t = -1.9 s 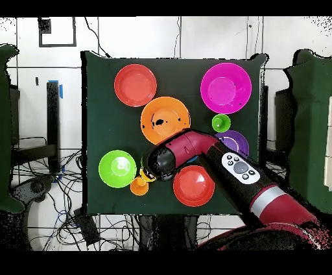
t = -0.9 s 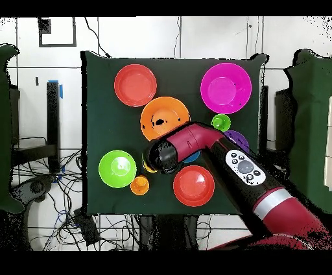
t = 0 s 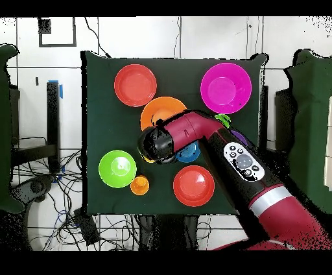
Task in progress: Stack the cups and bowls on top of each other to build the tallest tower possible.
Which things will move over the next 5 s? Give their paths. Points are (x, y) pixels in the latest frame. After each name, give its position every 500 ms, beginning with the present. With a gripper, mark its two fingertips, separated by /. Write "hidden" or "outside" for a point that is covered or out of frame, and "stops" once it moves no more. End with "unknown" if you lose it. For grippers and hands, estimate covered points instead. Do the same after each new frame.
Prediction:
small yellow cup: (150, 153) (150, 152) (149, 148) (146, 138) (136, 120) (128, 107) (132, 101) (137, 96) (140, 95) (143, 95) (145, 95)
gripper: (159, 148)/(159, 148) (159, 147)/(159, 147) (160, 144)/(160, 144) (158, 134)/(158, 134) (148, 114)/(148, 114) (140, 100)/(140, 100) (144, 93)/(144, 93) (149, 86)/(149, 86) (150, 87)/(150, 87) (153, 88)/(153, 88) (154, 88)/(154, 88)

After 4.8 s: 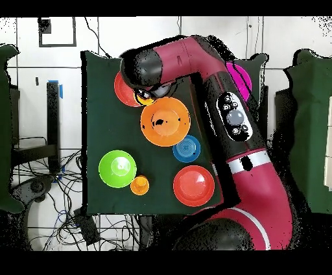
small yellow cup: (145, 95) (146, 95) (150, 95) (160, 96) (168, 100) (164, 104) (163, 105) (162, 106) (160, 108) (159, 109) (160, 110)
gripper: (154, 88)/(154, 88) (156, 88)/(156, 88) (158, 88)/(158, 88) (169, 89)/(169, 89) (177, 94)/(177, 94) (174, 97)/(174, 97) (172, 99)/(172, 99) (170, 100)/(170, 100) (167, 101)/(167, 101) (166, 102)/(166, 102) (165, 103)/(165, 103)

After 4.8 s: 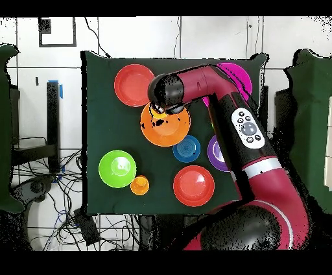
small yellow cup: (159, 109) (160, 112) (161, 115) stops
gripper: (166, 103)/(166, 103) (165, 104)/(165, 104) (161, 108)/(168, 101) (161, 107)/(168, 100) (160, 107)/(168, 100) (160, 107)/(168, 100) (161, 106)/(169, 98) (164, 105)/(172, 96) (168, 104)/(176, 96) (174, 101)/(182, 94) (184, 99)/(192, 93)

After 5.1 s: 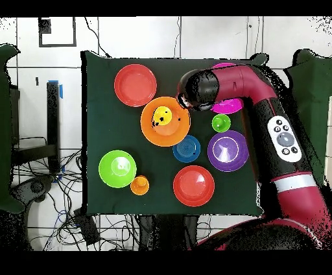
gripper: (186, 100)/(195, 93) (196, 103)/(205, 98) (203, 103)/(212, 97) (204, 108)/(214, 102) (206, 117)/(214, 111) (207, 120)/(216, 114) (204, 120)/(213, 114) (204, 119)/(212, 113) (204, 119)/(212, 113) (205, 120)/(214, 114) (208, 122)/(217, 117)

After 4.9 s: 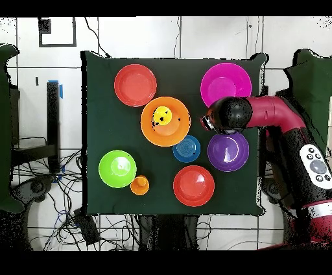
gripper: (207, 122)/(216, 117) (209, 124)/(218, 118) (213, 126)/(222, 120) (213, 127)/(222, 122) (213, 128)/(221, 123) (211, 129)/(219, 123) (205, 130)/(213, 125) (201, 133)/(209, 128) (201, 133)/(209, 128) (206, 129)/(207, 128) (208, 127)/(208, 127)

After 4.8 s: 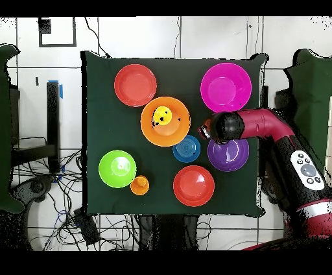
large magenta bowl: (226, 88) (226, 88) (226, 88) (226, 88) (226, 88) (226, 87) (228, 85) (230, 81) stops
gripper: (208, 128)/(208, 128) (208, 127)/(208, 127) (208, 127)/(208, 127) (205, 126)/(205, 126) (203, 125)/(203, 125) (200, 122)/(200, 122) (199, 117)/(199, 117) (203, 111)/(203, 111) (207, 109)/(207, 109) (209, 107)/(209, 107) (201, 110)/(201, 110)

